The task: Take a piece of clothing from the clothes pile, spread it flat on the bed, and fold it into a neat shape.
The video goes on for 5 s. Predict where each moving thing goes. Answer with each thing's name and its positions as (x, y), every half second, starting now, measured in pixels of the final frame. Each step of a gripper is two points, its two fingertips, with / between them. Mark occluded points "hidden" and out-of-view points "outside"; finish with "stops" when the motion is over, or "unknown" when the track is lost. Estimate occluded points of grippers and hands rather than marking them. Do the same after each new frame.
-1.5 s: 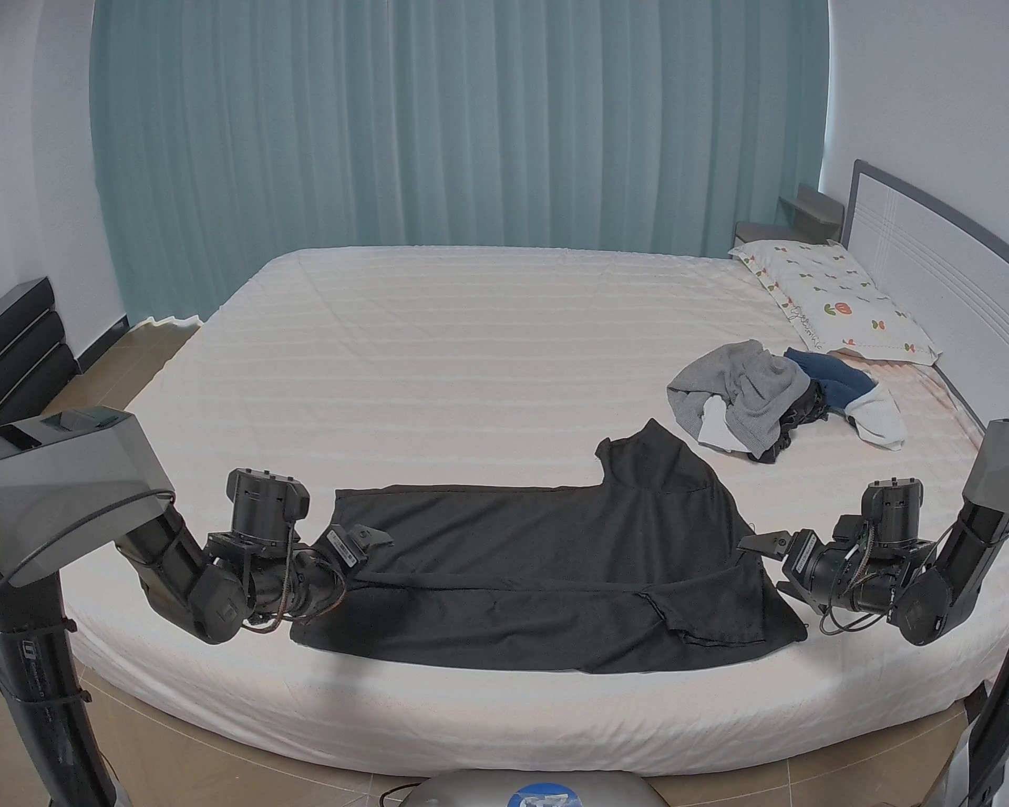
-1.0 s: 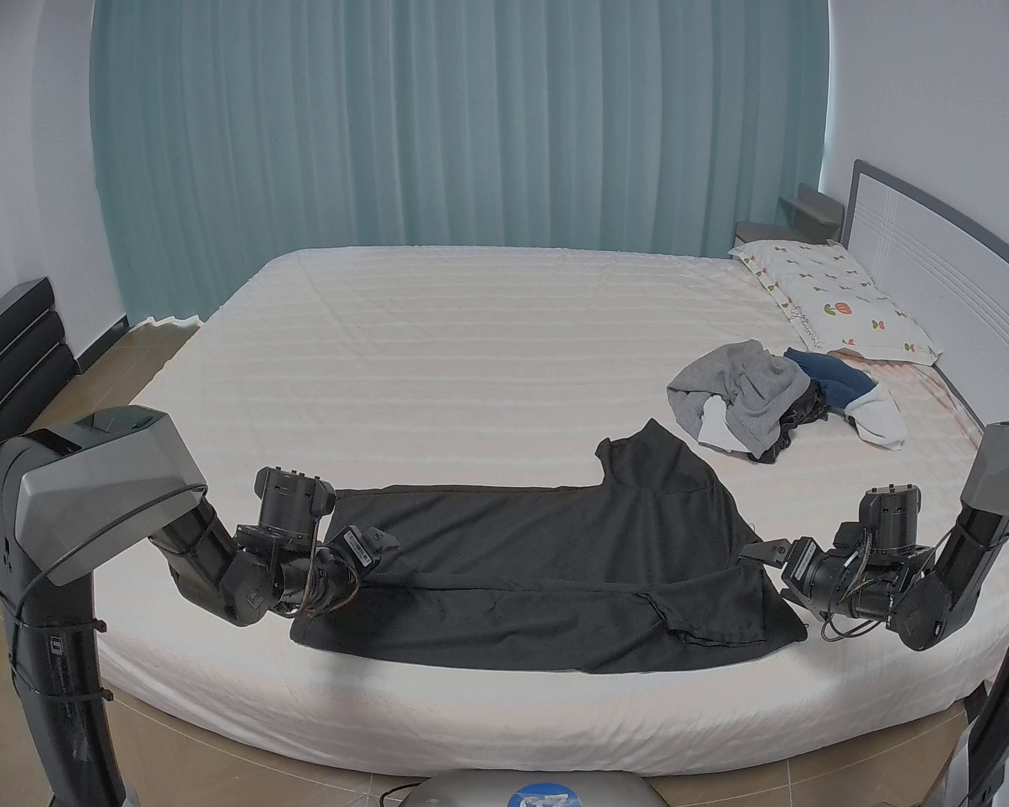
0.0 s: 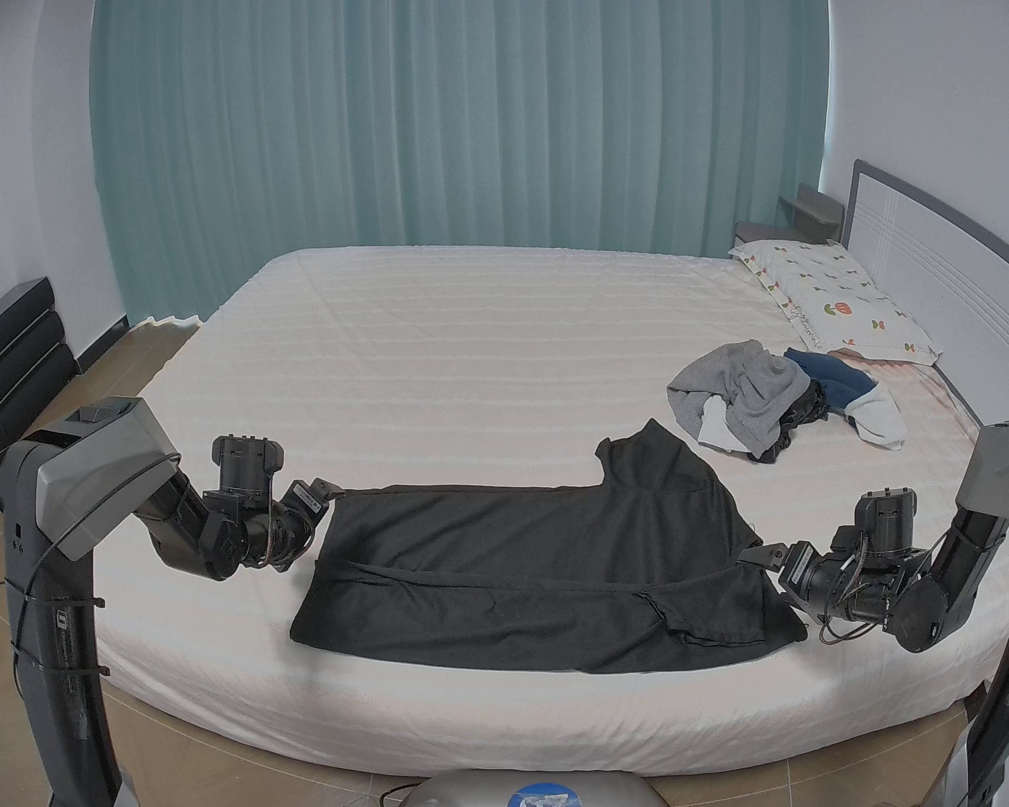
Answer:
robot's left gripper: (304, 551)/(342, 500) (312, 573)/(358, 529) (322, 549)/(325, 547) (319, 550)/(321, 548) (318, 551)/(321, 548) (318, 551)/(320, 549) (318, 551)/(320, 549) (313, 556)/(315, 553) (292, 556)/(295, 554) (273, 578)/(276, 575) (269, 600)/(272, 598)
robot's right gripper: (744, 550)/(783, 589) (744, 551)/(783, 590) (746, 543)/(785, 582) (736, 538)/(779, 567) (721, 528)/(764, 556) (716, 533)/(761, 551) (743, 549)/(747, 551) (769, 536)/(771, 537) (806, 539)/(807, 540) (834, 564)/(836, 566) (836, 590)/(838, 591)

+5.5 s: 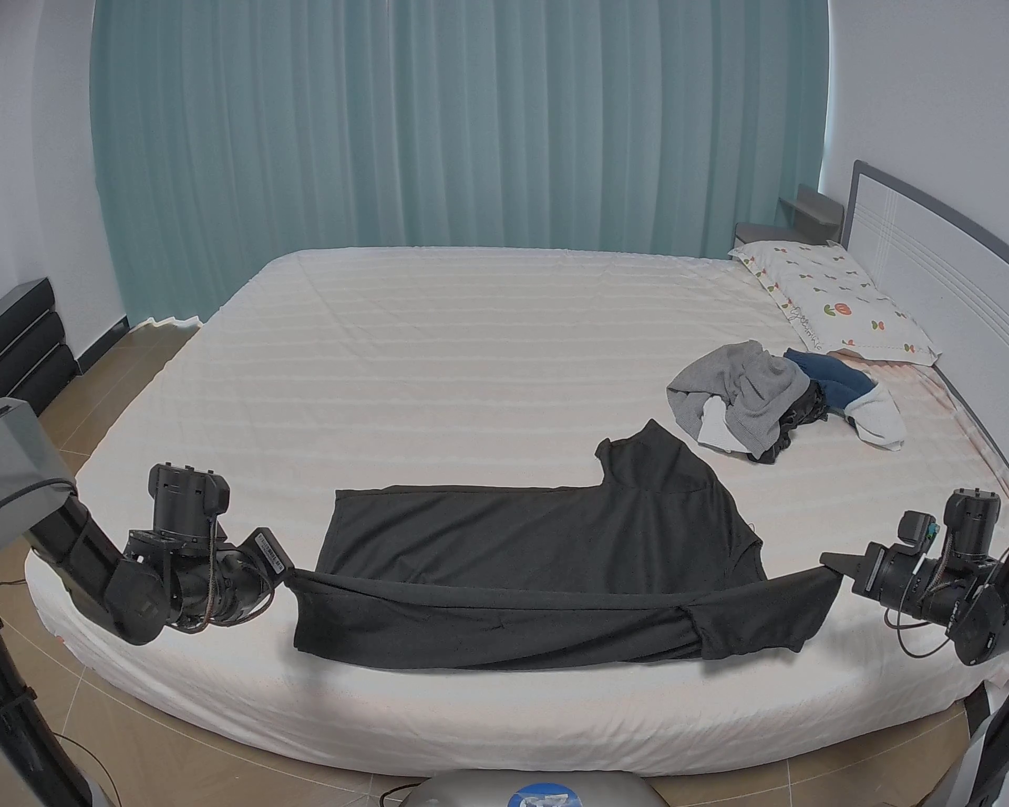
black T-shirt: (568, 566) (564, 564) (561, 564) (553, 564) (546, 564) (542, 571) (542, 585) stops
robot's left gripper: (288, 575)/(291, 572) (308, 573)/(311, 571) (317, 573)/(323, 567) (297, 597)/(339, 547) (304, 582)/(345, 528) (293, 562)/(331, 506) (288, 545)/(326, 490) (295, 515)/(335, 470) (303, 516)/(345, 477) (323, 503)/(326, 501) (318, 503)/(320, 500)
robot's right gripper: (823, 548)/(825, 548) (786, 537)/(788, 538) (769, 545)/(779, 549) (762, 527)/(798, 552) (765, 526)/(801, 551) (761, 528)/(798, 553) (757, 531)/(794, 556) (754, 533)/(792, 557) (754, 539)/(792, 564) (748, 530)/(787, 555) (710, 476)/(752, 501)

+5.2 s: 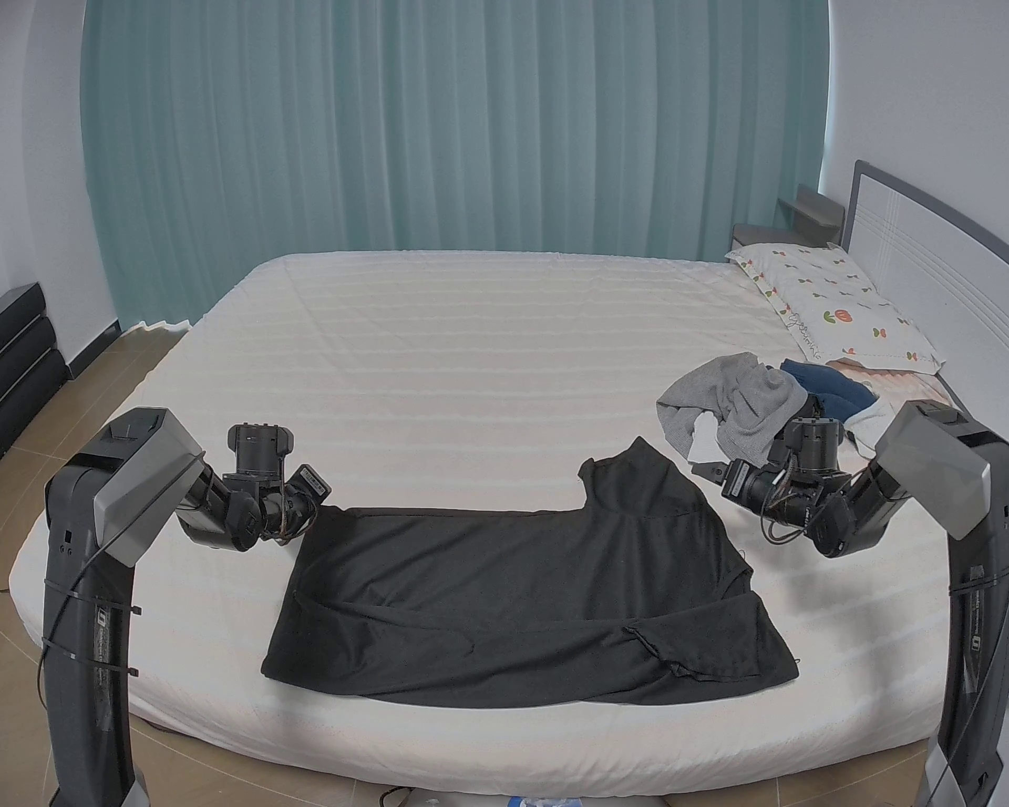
black T-shirt: (542, 593) (542, 593) (542, 590) (538, 591) (532, 592) (528, 598) (531, 613) (535, 626) stops
robot's left gripper: (315, 503)/(317, 500) (311, 505)/(313, 502) (306, 500)/(309, 497) (291, 484)/(293, 481) (288, 485)/(290, 482) (283, 484)/(285, 481) (277, 538)/(280, 535) (274, 579)/(277, 577) (242, 598)/(295, 566) (265, 562)/(312, 521) (319, 555)/(360, 503)
robot's right gripper: (694, 461)/(737, 485) (675, 473)/(707, 489) (700, 466)/(702, 468) (719, 456)/(721, 458) (727, 460)/(729, 462) (732, 490)/(734, 491) (758, 528)/(760, 529) (757, 578)/(759, 579) (744, 559)/(782, 576) (755, 524)/(788, 553) (751, 527)/(784, 556)

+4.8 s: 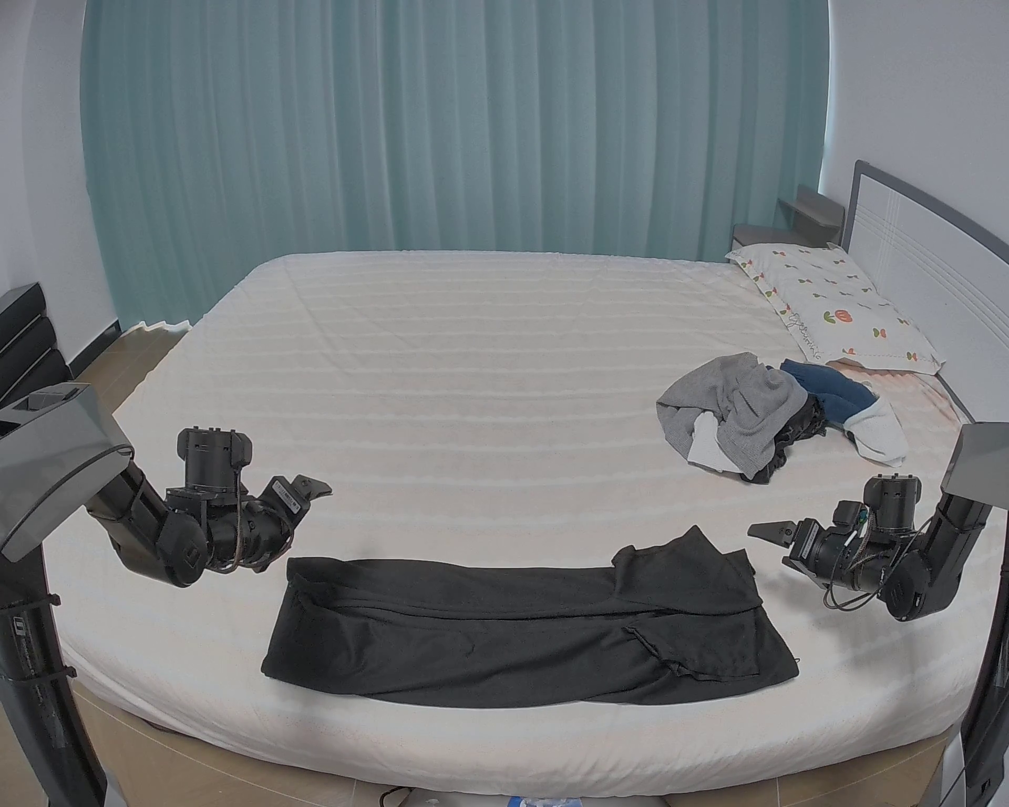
robot's left gripper: (297, 542)/(336, 489) (312, 601)/(363, 561) (286, 615)/(335, 574) (271, 574)/(316, 529) (285, 580)/(330, 539) (295, 551)/(297, 548) (289, 552)/(291, 549) (288, 548)/(291, 546) (273, 566)/(307, 527) stops
robot's right gripper: (753, 524)/(785, 553) (751, 530)/(784, 559) (751, 535)/(784, 565) (751, 536)/(784, 565) (747, 536)/(780, 565) (729, 530)/(766, 558) (727, 543)/(743, 557) (750, 544)/(752, 546) (739, 529)/(765, 551) (721, 512)/(758, 541) (704, 543)/(741, 568)

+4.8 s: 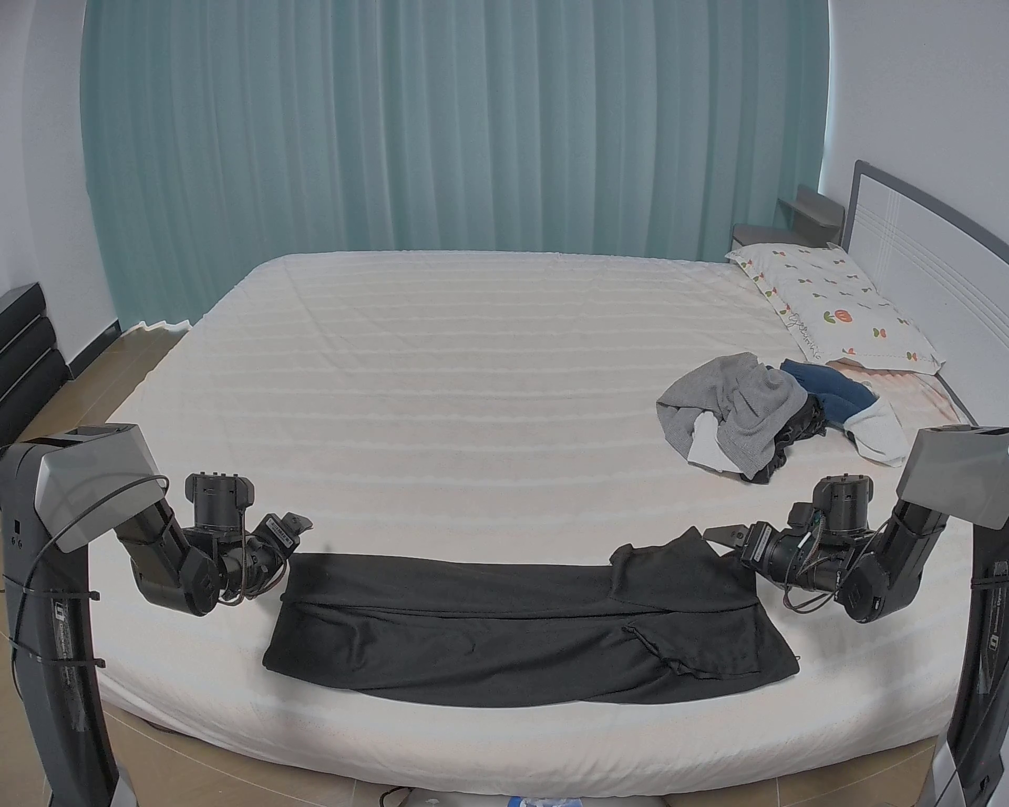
robot's left gripper: (269, 572)/(307, 526) (269, 572)/(307, 526) (269, 572)/(307, 526) (269, 578)/(307, 532) (262, 596)/(309, 559) (265, 610)/(313, 575) (269, 626)/(320, 596) (289, 625)/(293, 624) (270, 635)/(283, 630) (250, 615)/(300, 582) (285, 585)/(337, 555)
robot's right gripper: (707, 531)/(746, 558) (725, 570)/(728, 572) (741, 578)/(743, 579) (728, 574)/(769, 591) (748, 588)/(790, 609) (755, 597)/(796, 616) stops

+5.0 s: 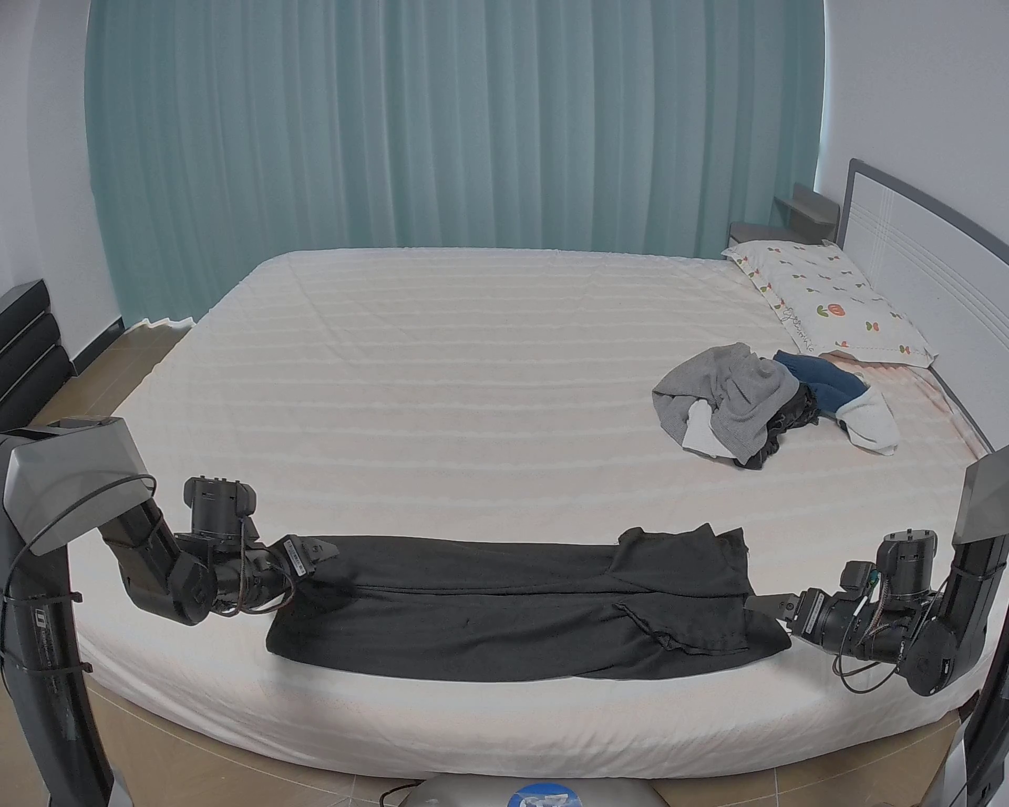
black T-shirt: (530, 605) (530, 605) (530, 605) (529, 599) (528, 594) (527, 588) (519, 586) (501, 586) (464, 586) (421, 590) (416, 599)
robot's left gripper: (285, 585)/(337, 555) (288, 585)/(342, 561) (311, 576)/(318, 573) (291, 563)/(295, 561) (292, 565)/(296, 563) (299, 554)/(303, 551) (319, 543)/(323, 540) (382, 527)/(387, 524) (451, 517)/(456, 514) (487, 526)/(493, 522) (454, 555)/(516, 510)
robot's right gripper: (750, 596)/(790, 618) (745, 603)/(785, 624) (742, 606)/(782, 627) (745, 606)/(786, 627) (747, 606)/(787, 628) (750, 602)/(790, 623) (749, 608)/(789, 628) (745, 607)/(786, 627) (744, 609)/(784, 628) (741, 615)/(782, 635) (733, 622)/(774, 639)

